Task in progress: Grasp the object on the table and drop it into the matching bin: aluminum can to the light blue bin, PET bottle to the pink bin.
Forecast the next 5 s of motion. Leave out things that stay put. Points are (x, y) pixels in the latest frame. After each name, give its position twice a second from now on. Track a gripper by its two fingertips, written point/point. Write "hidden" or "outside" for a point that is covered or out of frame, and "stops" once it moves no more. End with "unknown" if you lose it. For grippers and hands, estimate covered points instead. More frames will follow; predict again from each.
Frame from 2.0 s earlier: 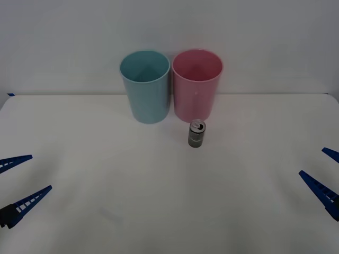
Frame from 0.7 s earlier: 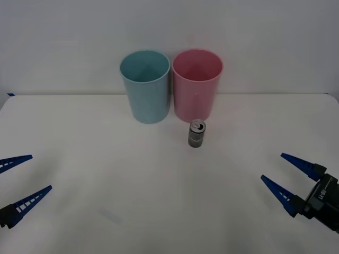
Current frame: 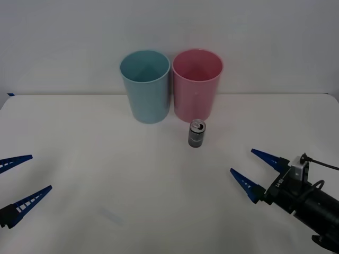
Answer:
silver aluminum can: (197, 133) (197, 133) (197, 133) (197, 133) (197, 133) (197, 133) (197, 134) (198, 135) (203, 136) (218, 134) (229, 129)
robot's right gripper: (234, 171)/(253, 153) (217, 160)/(238, 144) (205, 153)/(228, 138) (194, 146)/(217, 133) (187, 141)/(209, 129) (184, 138)/(207, 126) (186, 136)/(202, 128) (193, 133)/(195, 132) (194, 133)/(196, 132) (212, 130)/(214, 130) (222, 125)/(223, 124)

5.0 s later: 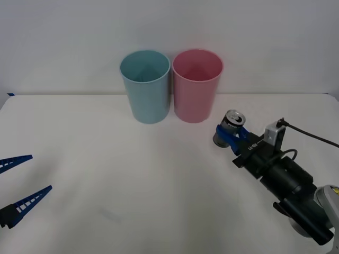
silver aluminum can: (229, 129) (227, 110) (199, 82) (172, 58) (150, 40) (142, 36) (141, 37) (145, 81) hidden hidden hidden
robot's right gripper: (222, 125)/(223, 124) (220, 106)/(222, 105) (193, 80)/(195, 79) (161, 52)/(163, 51) (142, 38)/(144, 36) (136, 34)/(138, 32) (133, 36)/(142, 31) (124, 41)/(152, 26) (126, 42)/(153, 26) (140, 53)/(165, 35) (165, 89)/(187, 66)

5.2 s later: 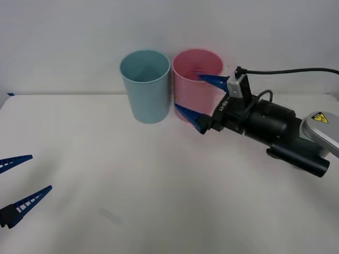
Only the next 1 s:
robot's right gripper: (178, 106)/(199, 80) (216, 136)/(236, 108) (245, 157)/(267, 130)

